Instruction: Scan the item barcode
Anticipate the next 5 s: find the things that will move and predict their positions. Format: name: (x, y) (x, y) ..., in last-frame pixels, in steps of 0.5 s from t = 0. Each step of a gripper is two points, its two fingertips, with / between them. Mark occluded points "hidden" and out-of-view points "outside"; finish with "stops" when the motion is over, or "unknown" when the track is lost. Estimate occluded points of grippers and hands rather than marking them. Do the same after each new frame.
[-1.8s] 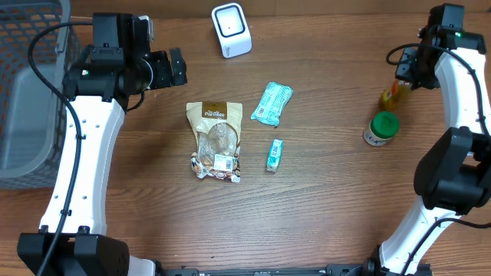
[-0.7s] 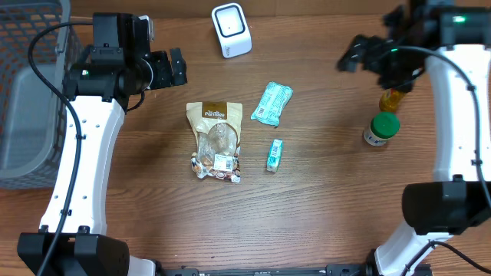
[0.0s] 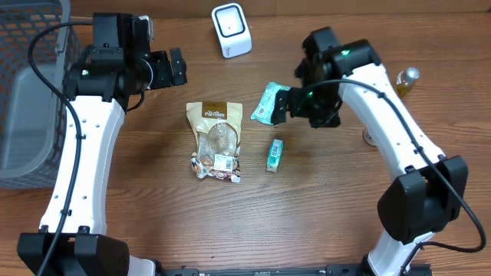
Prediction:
small teal tissue pack: (275, 156) (275, 156) (275, 156) (275, 156) (275, 156) (275, 156) (275, 156) (275, 156) (267, 154) (259, 153) (259, 153)
robot's right gripper: (274, 123)/(310, 127) (265, 128)/(300, 131) (271, 141)/(307, 144) (274, 140)/(309, 143) (293, 112)/(329, 117) (268, 147)/(296, 150) (266, 153)/(285, 156) (266, 154)/(282, 158) (266, 155)/(276, 158) (259, 155)/(269, 157) (267, 149)/(276, 153)

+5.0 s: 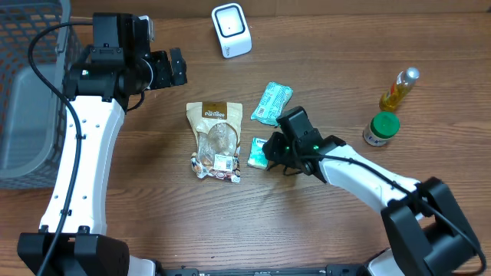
small teal tissue pack: (259, 153) (259, 153) (262, 152) (270, 142) (279, 151) (288, 168) stops
robot's right gripper: (267, 149)/(276, 153) (262, 152)/(271, 155) (265, 154)/(268, 155) (271, 142)/(271, 142) (280, 145)/(280, 145) (292, 163)/(292, 163) stops

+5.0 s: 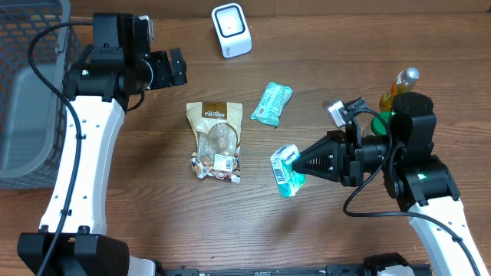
small teal tissue pack: (288, 170) (288, 170) (285, 163) (289, 152) (309, 108) (298, 36) (247, 9) hidden hidden (247, 40) (293, 71)
robot's right gripper: (293, 164)/(293, 164) (293, 164)/(293, 164) (291, 158)/(291, 157) (294, 147)/(294, 147) (315, 123)/(315, 123) (300, 23)/(300, 23) (259, 10)/(259, 10) (245, 4)/(245, 4) (241, 18)/(241, 18) (243, 16)/(243, 16) (293, 14)/(293, 14)

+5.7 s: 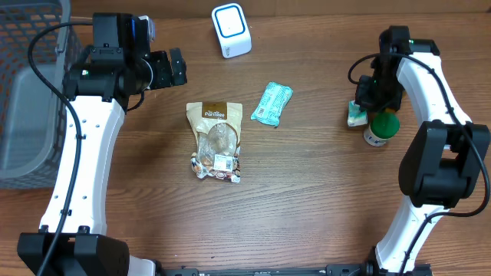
robot's right gripper: (364, 108)/(364, 108) (342, 102)/(370, 111) (335, 91)/(370, 100) (314, 84)/(351, 90) (314, 84)/(351, 90) (314, 84)/(351, 90) (314, 84)/(351, 90) (312, 73)/(348, 79) (295, 70)/(307, 73) (267, 75)/(285, 76) (272, 94)/(286, 96)

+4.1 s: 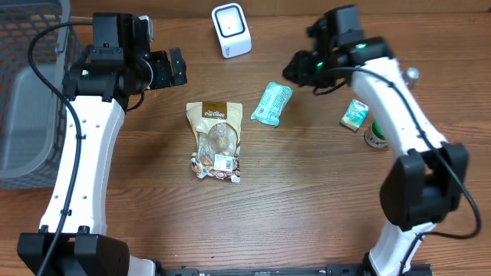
flat teal wipes packet: (272, 103) (271, 104) (276, 116) (288, 146) (288, 146) (287, 145) (287, 145) (289, 145) stops
robot's right gripper: (285, 75)/(299, 78) (267, 74)/(284, 76) (273, 100)/(288, 101) (284, 129)/(304, 132) (310, 130)/(313, 130) (296, 171)/(297, 171) (276, 166)/(281, 167) (258, 148)/(265, 149) (275, 138)/(284, 141) (281, 149)/(297, 148) (271, 147)/(305, 139)

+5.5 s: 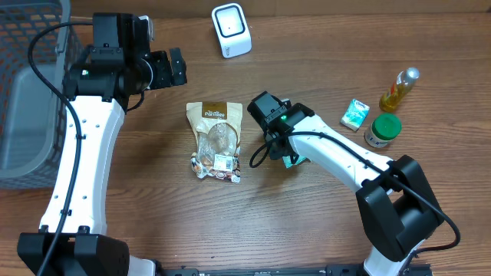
flat teal wipes packet: (291, 145) (288, 146) (289, 146) (289, 146) (288, 146) (288, 146) (288, 146) (280, 130) (284, 138) hidden hidden
robot's right gripper: (282, 147)/(300, 143) (287, 155)/(300, 152) (286, 153)/(301, 149) (285, 150)/(298, 146) (289, 154)/(296, 153) (289, 155)/(296, 153) (293, 154)/(293, 154) (279, 129)/(279, 129) (289, 130)/(289, 130) (285, 142)/(295, 140) (266, 149)/(283, 145)

